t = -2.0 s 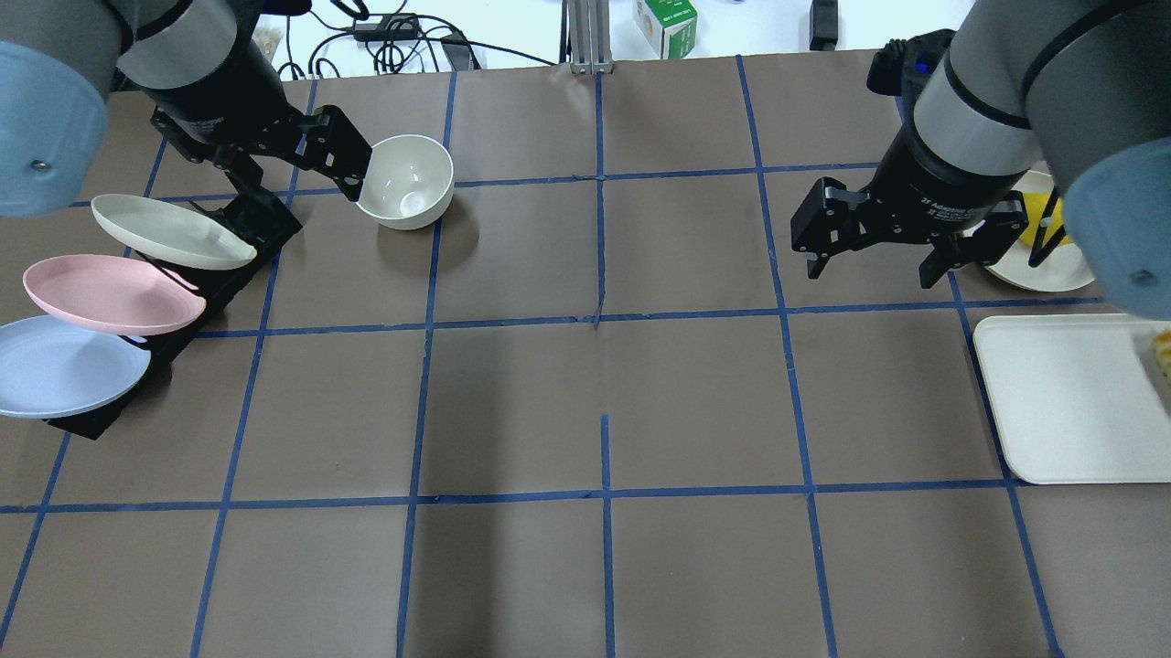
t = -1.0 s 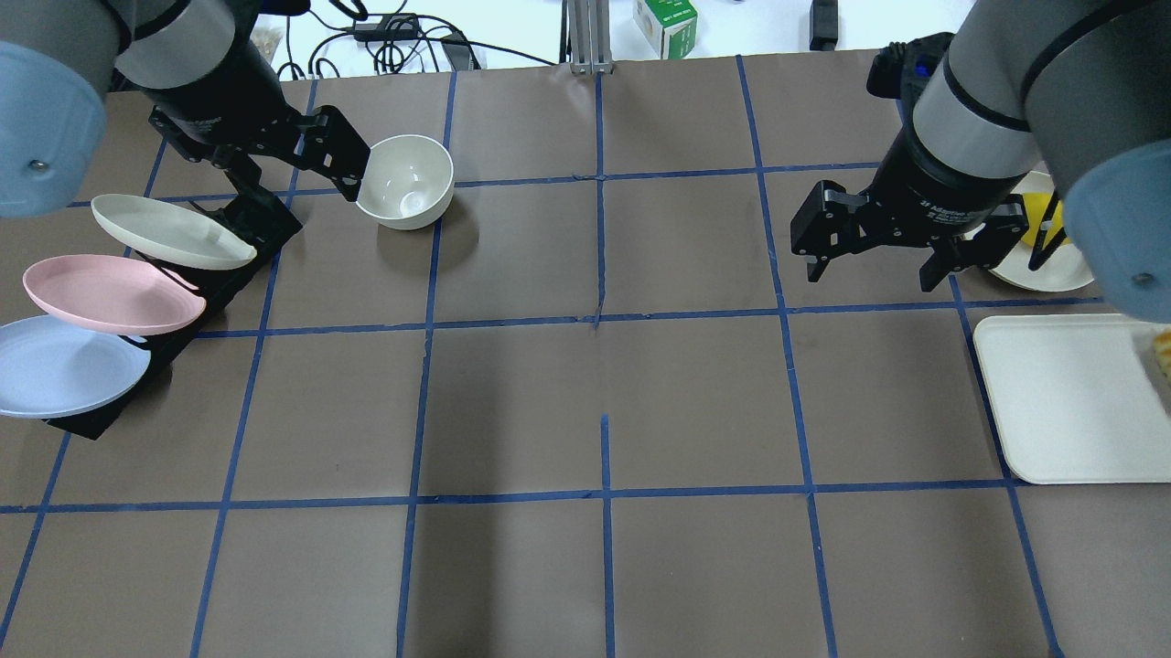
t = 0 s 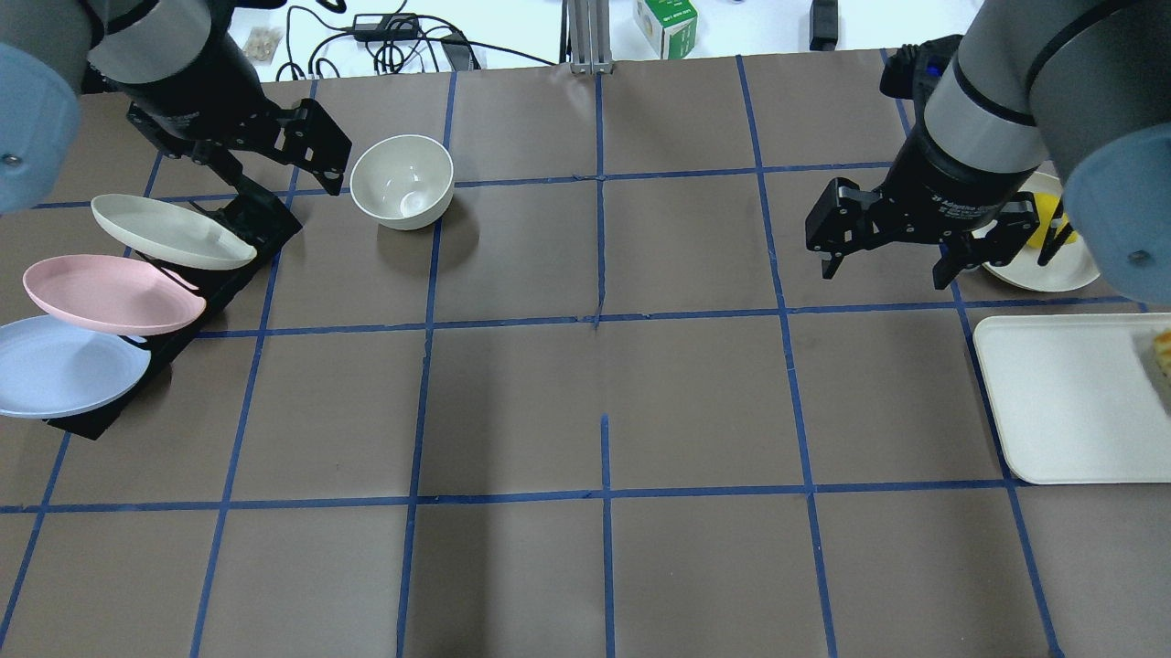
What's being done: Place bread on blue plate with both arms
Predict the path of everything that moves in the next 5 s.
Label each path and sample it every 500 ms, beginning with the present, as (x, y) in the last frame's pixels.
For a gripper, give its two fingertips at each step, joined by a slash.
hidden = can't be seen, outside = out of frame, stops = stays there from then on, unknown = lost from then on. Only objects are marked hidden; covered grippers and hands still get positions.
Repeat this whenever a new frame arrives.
blue plate: (60, 366) (60, 366) (60, 366) (60, 366) (60, 366) (60, 366) (60, 366) (60, 366) (49, 365) (35, 358) (4, 358)
ridged golden bread: (1167, 358) (1167, 358) (1167, 358) (1167, 358) (1167, 358) (1167, 358) (1167, 358) (1167, 358) (1167, 362) (1164, 365) (1155, 338)
robot's left gripper: (243, 178)/(335, 186) (112, 172)/(208, 163) outside outside outside outside outside outside outside outside outside
robot's right gripper: (831, 273)/(934, 281) (939, 259)/(1041, 268) (1090, 294)/outside outside outside outside outside outside outside outside outside

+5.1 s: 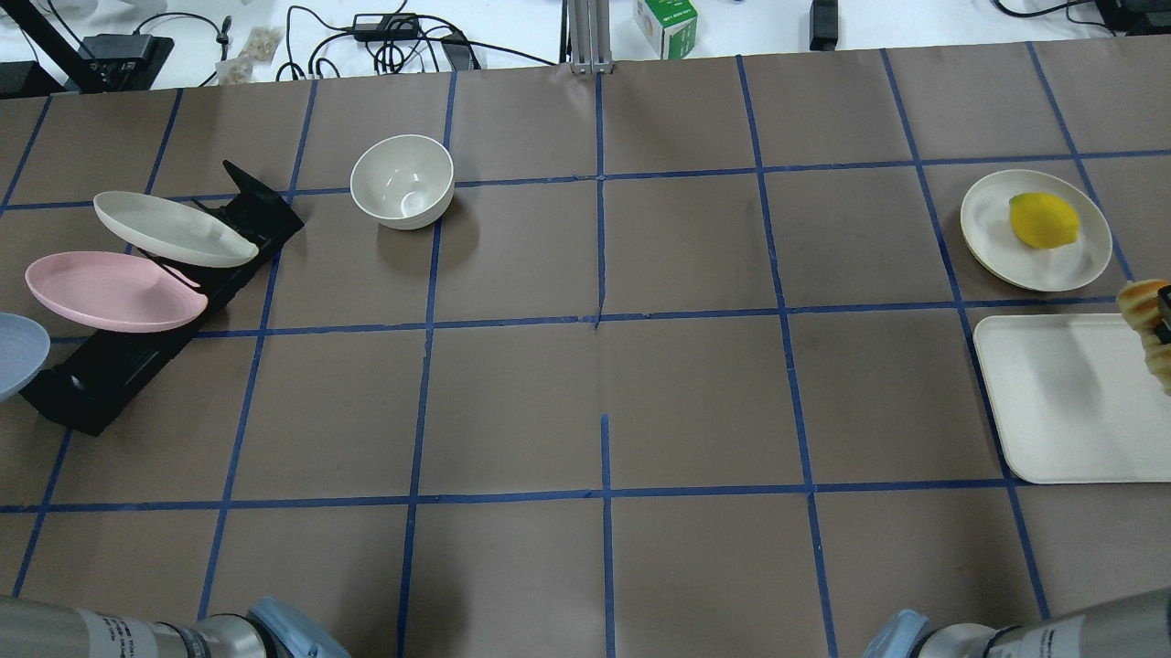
blue plate: (0, 358) hidden (12, 239) (188, 232) (393, 248) (522, 270) (577, 298) (589, 307) (592, 312) stops
ridged golden bread: (1154, 334) (1075, 311) (966, 287) (929, 287) (912, 288) (886, 290) (852, 292) (787, 290) (716, 287) (645, 284) (602, 318)
robot's left gripper: outside outside outside (116, 251)/(116, 251) (355, 260)/(355, 260) (468, 283)/(468, 283) (514, 304)/(514, 304) (519, 302)/(532, 298) (468, 246)/(525, 232) (366, 191)/(441, 181) (283, 171)/(378, 163)
robot's right gripper: outside (1073, 296)/(1081, 296) (966, 276)/(975, 276) (923, 279)/(932, 279) (909, 279)/(917, 280) (886, 280)/(894, 280) (848, 283)/(856, 283) (804, 274)/(812, 275) (727, 252)/(734, 253) (645, 268)/(652, 270) (599, 305)/(606, 306)

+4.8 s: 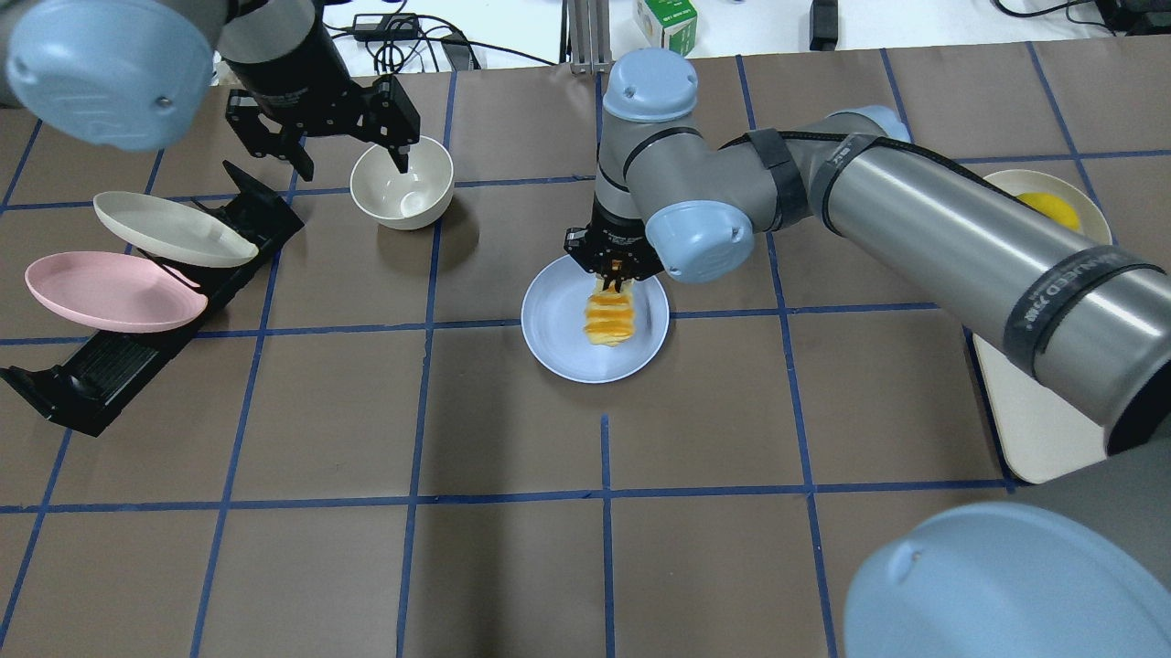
robot's left gripper: (317, 175)/(403, 167) (266, 185)/(366, 176) (272, 227)/(372, 222) (258, 249)/(359, 248) (260, 248)/(360, 247) (261, 246)/(361, 244) (260, 246)/(360, 245) (258, 243)/(359, 242) (260, 242)/(359, 240) (278, 239)/(374, 234) (279, 237)/(376, 231)
robot's right gripper: (612, 291)/(619, 292) (596, 315)/(602, 316) (591, 319)/(607, 322) (569, 301)/(633, 310) (635, 242)/(705, 252) (746, 206)/(831, 214) (810, 220)/(910, 230) (813, 223)/(915, 234) (819, 225)/(922, 235) stops

